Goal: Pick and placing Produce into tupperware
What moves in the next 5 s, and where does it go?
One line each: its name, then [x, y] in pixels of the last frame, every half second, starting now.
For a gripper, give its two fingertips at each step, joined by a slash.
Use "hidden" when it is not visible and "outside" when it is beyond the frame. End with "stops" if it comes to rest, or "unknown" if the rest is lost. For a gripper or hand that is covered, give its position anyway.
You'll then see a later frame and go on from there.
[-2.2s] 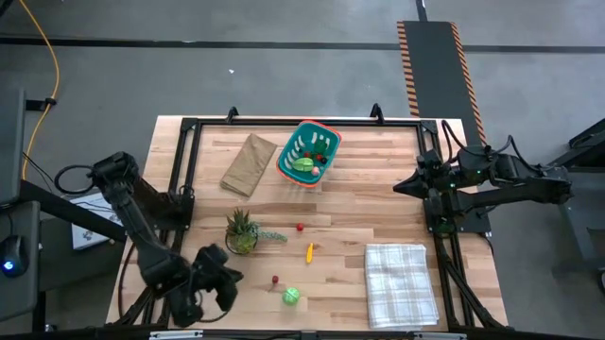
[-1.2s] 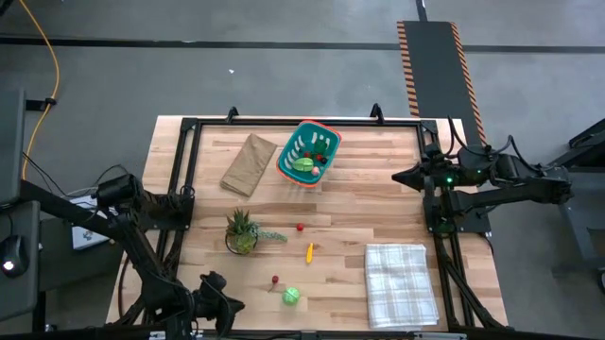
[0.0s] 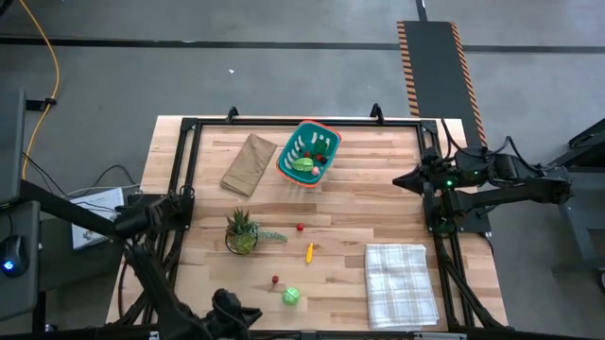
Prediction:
robot's left gripper: [261, 311]/[262, 313] [259, 300]/[261, 302] [263, 305]/[265, 306] [272, 306]/[274, 308] [249, 298]/[251, 300] [249, 292]/[251, 294] [255, 294]/[257, 296] [259, 293]/[261, 296] [264, 288]/[269, 295] stops

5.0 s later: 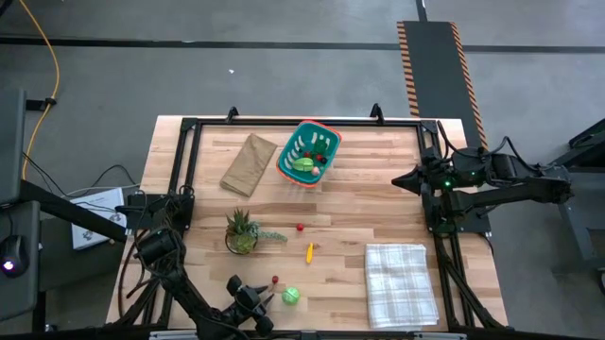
robot's left gripper: [269, 288]/[274, 295] [272, 285]/[277, 292] [270, 283]/[276, 290] [269, 282]/[273, 287] [268, 282]/[270, 285] stops

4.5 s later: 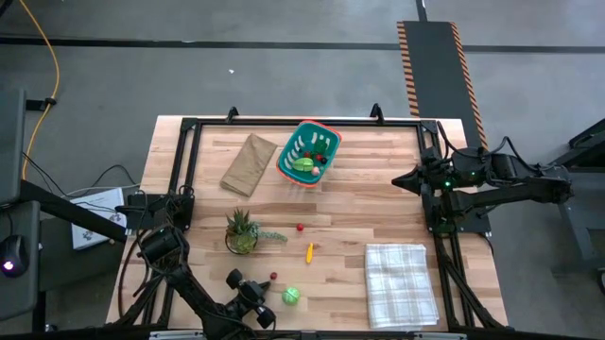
dark red cherry: [273, 276] [273, 273] [272, 263] [269, 220] [268, 168] [272, 127] [279, 115] [286, 123] [293, 139] [299, 148] [301, 154]
robot's left gripper: [270, 283]/[270, 283] [270, 281]/[270, 281] [267, 273]/[267, 273] [265, 226]/[265, 226] [260, 172]/[260, 172] [265, 134]/[265, 134] [271, 117]/[271, 117] [280, 127]/[280, 127] [288, 140]/[288, 140] [293, 150]/[293, 150] [295, 158]/[295, 158]
robot's right gripper: [391, 182]/[391, 182] [391, 182]/[391, 182] [391, 182]/[391, 182] [390, 181]/[390, 181] [386, 176]/[386, 176] [369, 177]/[369, 177] [366, 166]/[366, 166] [355, 165]/[355, 165] [346, 165]/[346, 165] stops

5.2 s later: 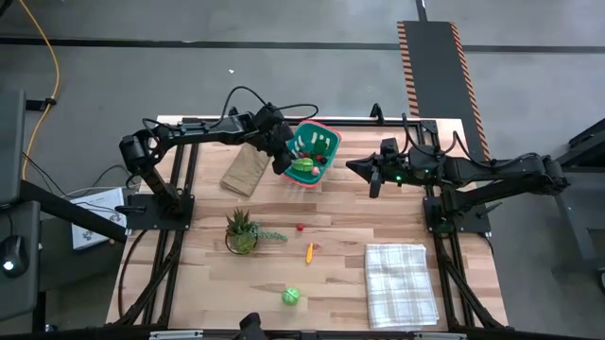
robot's left gripper: [295, 157]/[295, 157] [296, 159]/[296, 159] [304, 154]/[304, 154] [307, 155]/[307, 155] [302, 159]/[302, 159] [303, 160]/[303, 160] [305, 159]/[306, 162] [299, 158]/[299, 158] [287, 176]/[287, 176] [280, 211]/[280, 211] [272, 230]/[272, 230]
robot's right gripper: [346, 163]/[346, 163] [346, 164]/[346, 164] [346, 163]/[346, 163] [346, 161]/[346, 161] [346, 162]/[346, 161] [346, 161]/[346, 161] [347, 162]/[347, 162] [346, 163]/[346, 163] [345, 174]/[345, 174] [347, 191]/[347, 191] [360, 215]/[360, 215]

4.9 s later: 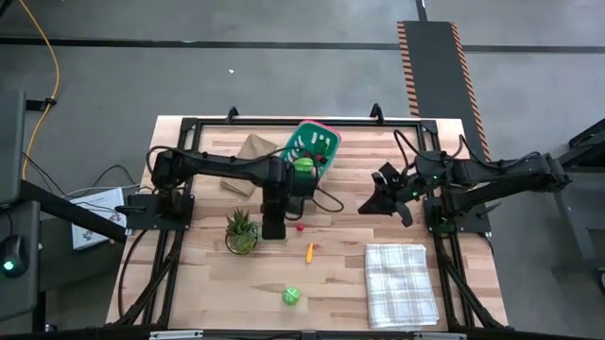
robot's left gripper: [273, 228]/[273, 228] [288, 224]/[288, 224] [279, 228]/[279, 228] [275, 227]/[275, 227] [281, 215]/[281, 215] [289, 214]/[289, 214] [295, 210]/[295, 218] [296, 219]/[296, 225] [297, 218]/[297, 227] stops
robot's right gripper: [358, 211]/[358, 211] [362, 226]/[362, 226] [367, 233]/[367, 233] [367, 230]/[367, 230] [363, 213]/[363, 213] [358, 198]/[358, 198] [358, 194]/[358, 194] [359, 193]/[359, 193] [370, 187]/[370, 187] [376, 184]/[376, 184] [376, 183]/[376, 183]

